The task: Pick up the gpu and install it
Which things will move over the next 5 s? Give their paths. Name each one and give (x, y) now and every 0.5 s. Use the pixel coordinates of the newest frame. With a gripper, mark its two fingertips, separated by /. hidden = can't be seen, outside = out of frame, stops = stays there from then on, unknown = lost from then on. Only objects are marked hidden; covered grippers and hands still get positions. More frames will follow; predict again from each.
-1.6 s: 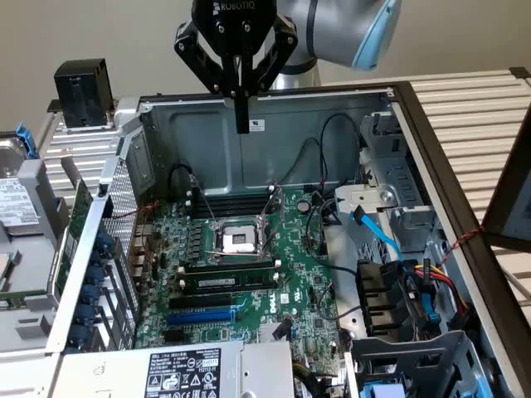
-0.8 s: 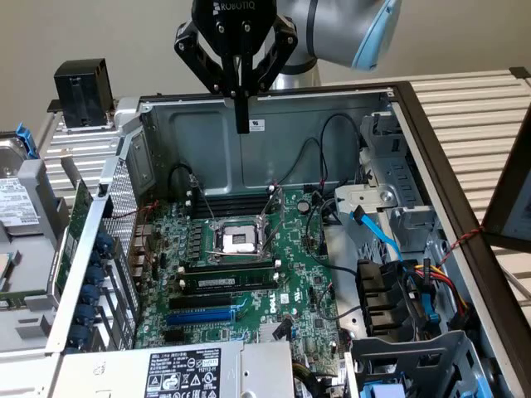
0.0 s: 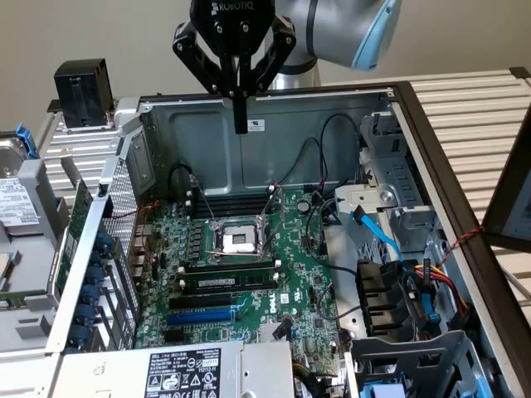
black Robotiq gripper: (238, 133)/(245, 133) (224, 134)/(231, 134) (208, 136)/(215, 136) (189, 138)/(195, 138) (169, 140)/(176, 139) (150, 142)/(156, 141) (129, 144)/(136, 143) (109, 146)/(116, 145) (89, 148)/(96, 147) (69, 150)/(76, 149) (49, 152)/(56, 152)

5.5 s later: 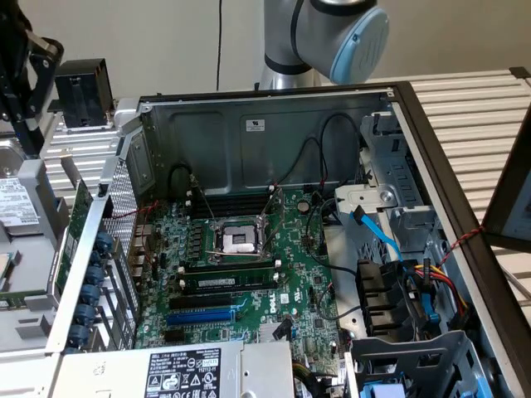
black Robotiq gripper: (30, 154)/(37, 153) (11, 156)/(17, 155) (0, 158)/(5, 157) (0, 158)/(3, 157) (0, 158)/(1, 157) (0, 159)/(0, 158) (0, 159)/(0, 158) (0, 161)/(3, 158) (0, 163)/(6, 160) (0, 167)/(9, 163) (0, 173)/(11, 170)

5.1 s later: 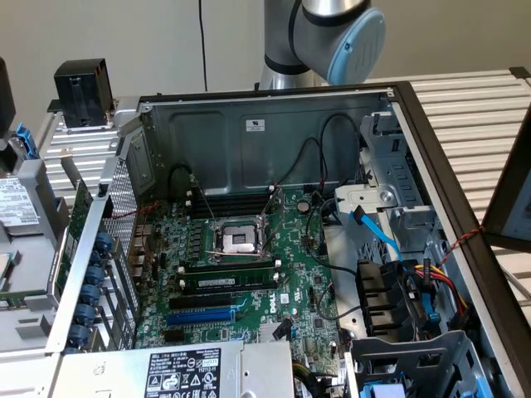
black Robotiq gripper: (0, 174)/(12, 171) (0, 181)/(16, 177) (0, 188)/(21, 184) (0, 195)/(26, 191) (0, 202)/(31, 198) (2, 211)/(34, 206) (5, 218)/(38, 213) (9, 223)/(41, 218) (13, 227)/(45, 222) (17, 233)/(49, 228) (23, 241)/(56, 236)

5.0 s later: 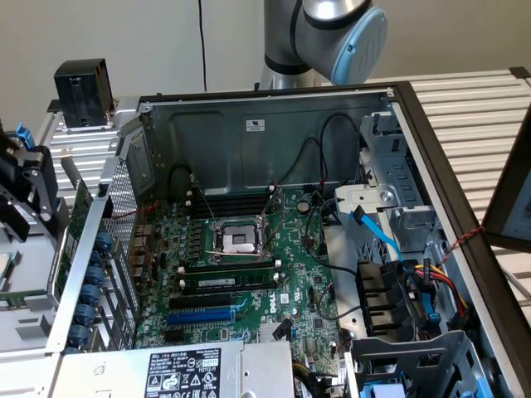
black Robotiq gripper: (23, 241)/(56, 236) (27, 247)/(59, 241) (31, 251)/(63, 245) (34, 255)/(65, 249) (36, 259)/(67, 253) (41, 258)/(71, 253) (46, 257)/(76, 252) (46, 259)/(76, 254) (46, 261)/(76, 255) (47, 262)/(76, 256) (49, 264)/(76, 258)

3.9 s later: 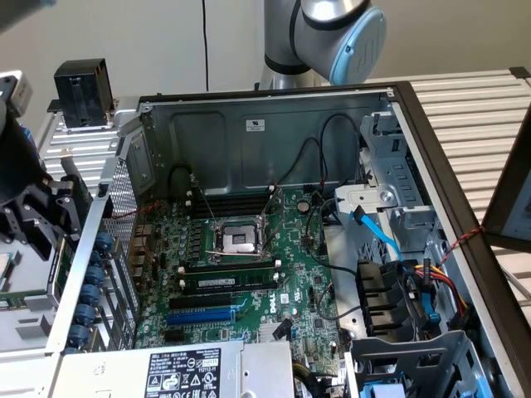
black Robotiq gripper: (46, 260)/(76, 255) (47, 262)/(76, 256) (49, 264)/(76, 257) (50, 265)/(76, 259) (51, 267)/(76, 260) (53, 267)/(75, 261) (57, 266)/(70, 262) (58, 265)/(69, 262) (58, 265)/(69, 262) stops

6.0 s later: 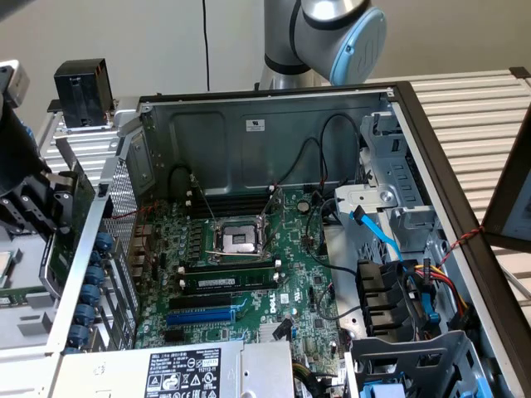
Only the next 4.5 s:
green graphics card: (66, 225) (63, 217) (59, 210) (52, 202) (46, 197) (39, 193) (33, 190) (27, 185) (22, 177) (14, 164)
black Robotiq gripper: (51, 246)/(64, 244) (47, 238)/(60, 235) (43, 231)/(56, 228) (37, 222)/(49, 219) (32, 217)/(44, 214) (25, 213)/(38, 211) (18, 210)/(32, 208) (13, 205)/(26, 203) (8, 197)/(21, 195) (2, 184)/(12, 181)

